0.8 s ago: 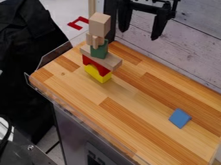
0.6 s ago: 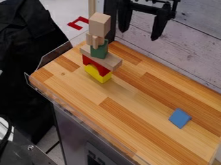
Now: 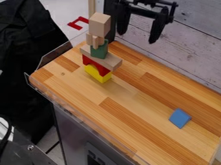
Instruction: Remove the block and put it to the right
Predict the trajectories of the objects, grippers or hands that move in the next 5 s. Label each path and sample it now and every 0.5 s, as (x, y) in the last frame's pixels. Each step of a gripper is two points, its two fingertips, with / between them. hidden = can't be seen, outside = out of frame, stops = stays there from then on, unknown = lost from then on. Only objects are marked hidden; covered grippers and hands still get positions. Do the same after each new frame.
plain wooden cube: (100, 25) (100, 25) (100, 25) (100, 25) (100, 25) (103, 20) (105, 15) (123, 17) (141, 42) (157, 64) (153, 85)
black robot gripper: (121, 34)/(152, 43) (105, 16)/(136, 22) (94, 7)/(125, 12) (89, 13)/(120, 18) (85, 20)/(115, 23) (89, 16)/(115, 19) (93, 13)/(115, 16) (110, 14)/(132, 18) (131, 39)/(151, 45) (147, 60)/(166, 68) (144, 80)/(162, 87)

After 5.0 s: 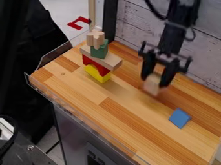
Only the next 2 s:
plain wooden cube: (153, 85) (151, 96) stops
black robot gripper: (144, 80)/(162, 87) (140, 90)/(159, 98) (141, 75)/(164, 85) (142, 60)/(169, 72) (142, 51)/(172, 64)

